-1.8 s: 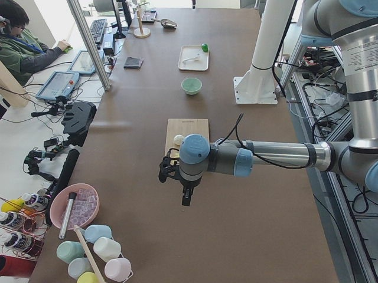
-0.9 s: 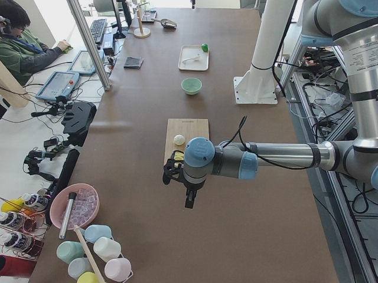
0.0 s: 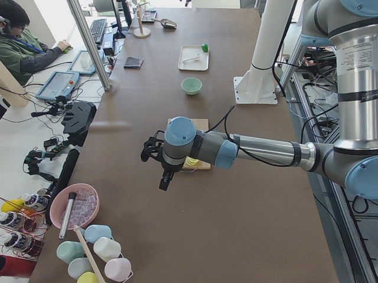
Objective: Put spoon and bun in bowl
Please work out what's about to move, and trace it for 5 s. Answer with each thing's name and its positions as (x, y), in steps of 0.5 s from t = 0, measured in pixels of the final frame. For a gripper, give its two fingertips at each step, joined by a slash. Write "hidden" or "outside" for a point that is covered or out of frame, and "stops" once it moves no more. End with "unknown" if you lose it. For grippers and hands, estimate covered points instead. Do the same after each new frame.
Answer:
white spoon: (192, 58) (192, 58) (192, 58) (192, 58) (192, 58) (192, 58) (192, 58) (192, 58) (192, 59) (192, 64) (193, 69)
robot's left gripper: (166, 187)/(174, 167) (151, 175)/(163, 157) (149, 158)/(163, 143) (151, 150)/(164, 135) stops
robot's right gripper: (185, 8)/(180, 3) (181, 8)/(176, 3) (176, 17)/(172, 13) (178, 36)/(175, 31) (187, 53)/(182, 47) (192, 61)/(188, 54) (192, 62)/(189, 58) (191, 62)/(189, 59) (191, 63)/(189, 60) (189, 63)/(189, 61) (188, 68)/(188, 66)

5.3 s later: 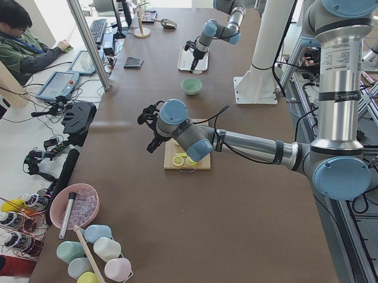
white spoon: (193, 71) (190, 77) (188, 83) (187, 84) (187, 84) (187, 84) (187, 84) (187, 84) hidden (187, 84) hidden
white bun: (179, 140) (179, 140) (179, 140) (179, 140) (179, 140) (179, 140) (178, 129) (176, 116) (180, 95) (186, 87) hidden
robot's left gripper: (153, 149)/(165, 134) (153, 149)/(166, 134) (153, 148)/(166, 134) (158, 143)/(169, 128) (168, 139)/(176, 126) (175, 142)/(181, 133) (176, 141)/(179, 137) (175, 122)/(176, 121) (178, 94)/(179, 92) (185, 81)/(185, 80) (189, 83)/(191, 75)
robot's right gripper: (189, 73)/(190, 72) (189, 82)/(190, 80) (185, 84)/(188, 81) (182, 77)/(186, 70) (176, 55)/(177, 47) (174, 41)/(173, 34) (174, 40)/(172, 33) (174, 39)/(172, 33) (174, 34)/(171, 27) (175, 25)/(172, 19) (177, 22)/(173, 17)

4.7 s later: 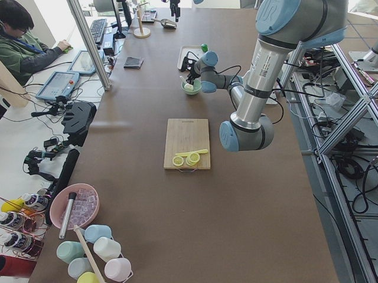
robot's left gripper: (187, 81)/(188, 79) (190, 83)/(193, 71) (182, 89)/(186, 77) (165, 109)/(172, 97) (147, 144)/(158, 131) (151, 180)/(164, 164) (164, 213)/(175, 194) (169, 208)/(178, 189) (177, 208)/(185, 188) stops
robot's right gripper: (176, 23)/(172, 18) (179, 22)/(175, 17) (184, 18)/(181, 13) (186, 13)/(184, 8) (190, 11)/(188, 6) (192, 10)/(190, 5) stops

